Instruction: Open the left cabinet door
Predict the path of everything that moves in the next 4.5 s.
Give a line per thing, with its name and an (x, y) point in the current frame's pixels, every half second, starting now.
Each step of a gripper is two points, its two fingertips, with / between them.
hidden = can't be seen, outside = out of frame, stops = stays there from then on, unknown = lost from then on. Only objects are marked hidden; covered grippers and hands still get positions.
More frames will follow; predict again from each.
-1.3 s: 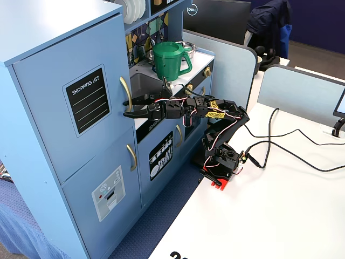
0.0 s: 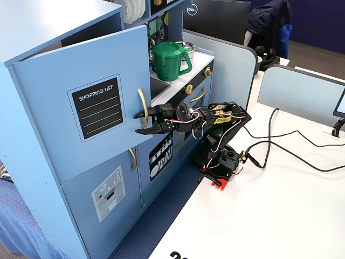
blue cabinet door with shopping list: (93, 103) (92, 103) (92, 102) (92, 102) (95, 106) (98, 110) (100, 113) stops
black robot gripper: (133, 117)/(135, 131) (145, 106)/(145, 118) (158, 94)/(154, 105) (141, 97)/(138, 107) (132, 105)/(131, 116) (136, 116)/(137, 128) (139, 119)/(141, 132) (148, 122)/(149, 133) (164, 131)/(165, 138) (176, 139)/(177, 142)

